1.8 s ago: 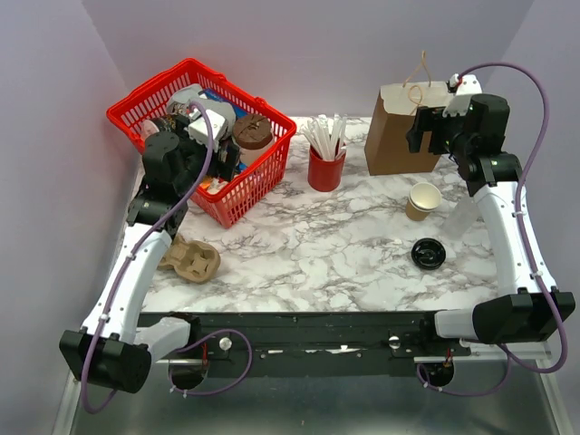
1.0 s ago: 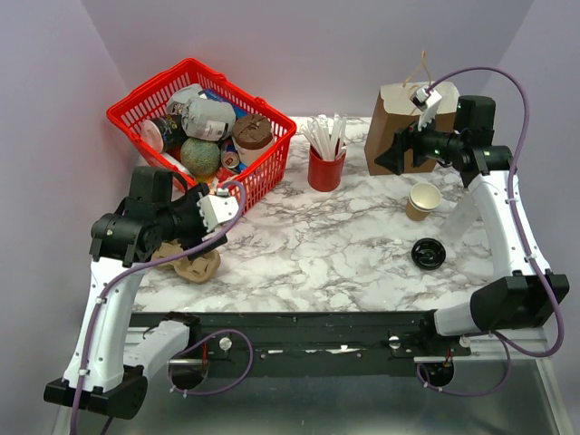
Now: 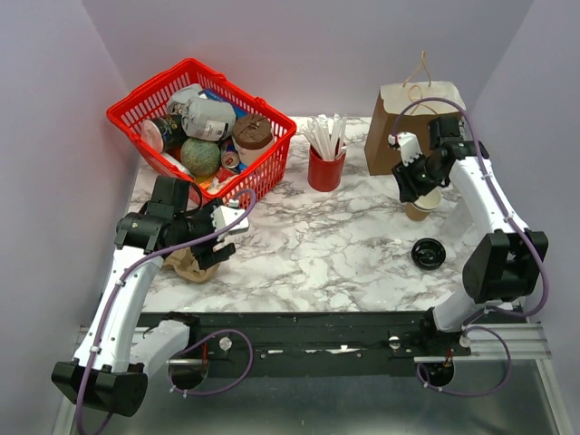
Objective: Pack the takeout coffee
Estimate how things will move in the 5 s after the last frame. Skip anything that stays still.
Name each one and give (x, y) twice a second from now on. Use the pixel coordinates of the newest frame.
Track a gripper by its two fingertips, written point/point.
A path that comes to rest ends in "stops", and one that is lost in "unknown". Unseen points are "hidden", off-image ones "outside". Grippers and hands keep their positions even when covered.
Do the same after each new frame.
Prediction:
brown paper cup: (423, 199) (423, 199) (423, 199) (423, 199) (427, 199) (434, 195) (440, 195) (437, 196) (439, 194) (445, 181) (391, 210)
brown paper cup: (421, 204) (421, 204) (421, 204) (421, 204) (424, 203) (431, 198) stops
robot's left gripper: (222, 228)/(229, 257) (224, 222)/(232, 251) (226, 221)/(235, 250) (226, 221)/(235, 250) (227, 223)/(236, 251) (227, 222)/(237, 251) (229, 221)/(239, 250) (231, 221)/(240, 250) (232, 221)/(242, 250) (233, 220)/(243, 248) (235, 217)/(245, 245)
robot's right gripper: (401, 200)/(412, 192) (413, 205)/(420, 199) (414, 206)/(419, 202) (415, 205)/(417, 204) (418, 202)/(418, 202) (427, 195)/(427, 195) (433, 193)/(433, 193) (429, 197)/(429, 197) (431, 195)/(431, 195) (435, 185)/(435, 185) (385, 187)/(385, 187)

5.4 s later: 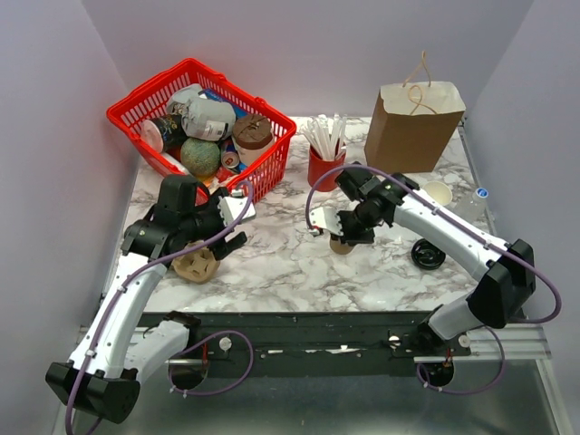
robot's left gripper: (234, 215)/(245, 244) (231, 215)/(242, 244) (231, 216)/(242, 244) (233, 215)/(245, 243) (245, 211)/(255, 238) stops
robot's right gripper: (350, 243)/(350, 243) (340, 243)/(340, 243) (343, 251)/(342, 249) (362, 243)/(362, 235) (407, 253)/(411, 248) (424, 256)/(428, 250) (413, 241)/(423, 235) (410, 257)/(421, 253) stops

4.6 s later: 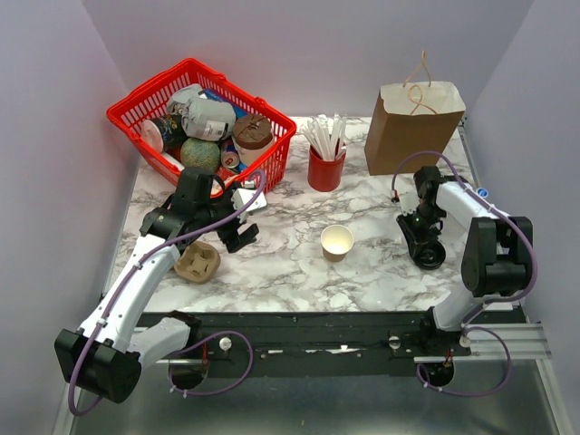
black plastic lid: (429, 254) (429, 253) (428, 251) (431, 248) (419, 240) (378, 215) (347, 206) (339, 206) (336, 209) (334, 211) (341, 213)
robot's left gripper: (247, 211)/(257, 239) (247, 211)/(257, 239) (247, 211)/(257, 239) (247, 211)/(257, 238) (252, 210)/(260, 242) (288, 193)/(287, 228) (324, 188)/(310, 214) (335, 197)/(321, 211) (332, 206)/(321, 215) (330, 209)/(325, 213) (332, 207)/(330, 214)
robot's right gripper: (412, 256)/(417, 254) (412, 255)/(417, 253) (413, 255)/(417, 254) (418, 253)/(418, 253) (413, 250)/(413, 250) (369, 223)/(369, 223) (341, 213)/(341, 213) (335, 218)/(335, 218) (332, 221)/(332, 221) (333, 223)/(333, 220) (352, 202)/(358, 186)

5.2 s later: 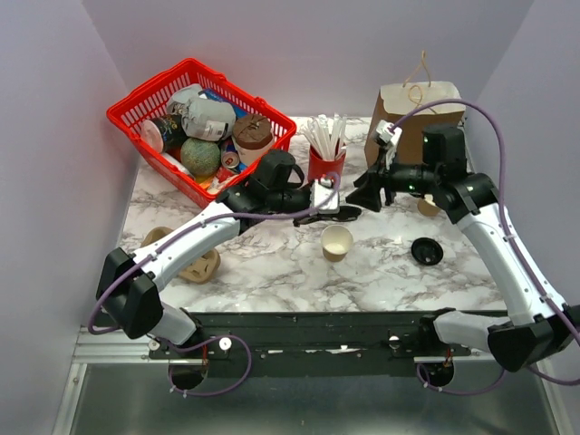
black plastic lid: (343, 213) (331, 220) (332, 221) (333, 225) (332, 230) (332, 231) (337, 234) (338, 237) (336, 239) stops
robot's left gripper: (333, 211)/(333, 217) (322, 221)/(324, 224) (325, 222)/(327, 224) (325, 227)/(327, 228) (324, 227)/(327, 228) (321, 228)/(325, 229) (324, 231)/(329, 234) (322, 231)/(328, 234) (322, 228)/(330, 232) stops
robot's right gripper: (347, 198)/(355, 184) (341, 211)/(351, 200) (338, 221)/(350, 210) (338, 230)/(350, 221) (337, 231)/(349, 223) (336, 230)/(349, 222) (337, 229)/(350, 222) (338, 232)/(350, 225) (339, 233)/(350, 227) stops

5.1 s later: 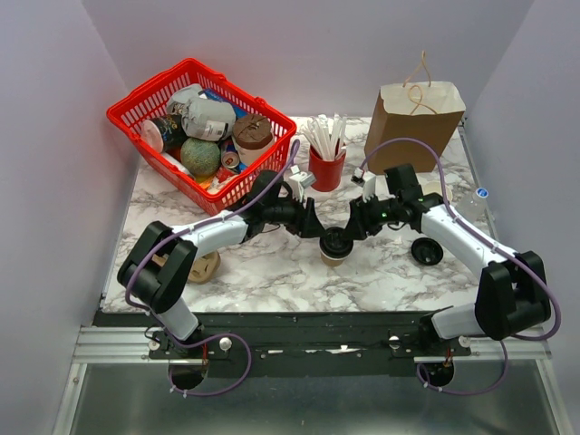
robot's right gripper: (342, 236)/(349, 231) (341, 242)/(349, 236) (340, 241)/(349, 235) (339, 239)/(348, 232) (336, 241)/(346, 232) (337, 243)/(343, 238) (337, 242)/(341, 238) (337, 242)/(340, 242) (335, 244)/(338, 245) (335, 249)/(340, 247) (335, 243)/(342, 241)

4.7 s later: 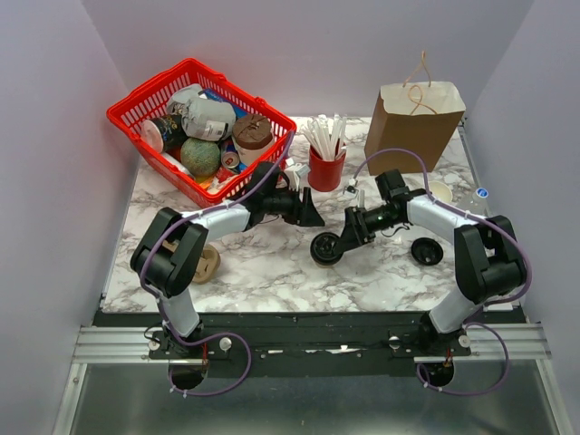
robot's left gripper: (316, 220)/(325, 223) (312, 223)/(326, 231) (313, 235)/(326, 243) (317, 237)/(327, 244) (316, 240)/(324, 248) (312, 245)/(320, 254) (312, 247)/(319, 255) (311, 245)/(319, 254) (312, 235)/(320, 246) (306, 220)/(316, 229) (310, 218)/(321, 225)
robot's right gripper: (335, 251)/(341, 249) (334, 239)/(342, 238) (331, 234)/(337, 236) (333, 232)/(336, 236) (333, 234)/(335, 237) (329, 238)/(332, 239) (328, 238)/(333, 238) (325, 242)/(333, 239) (331, 234)/(339, 228) (342, 242)/(348, 226) (340, 245)/(344, 226)

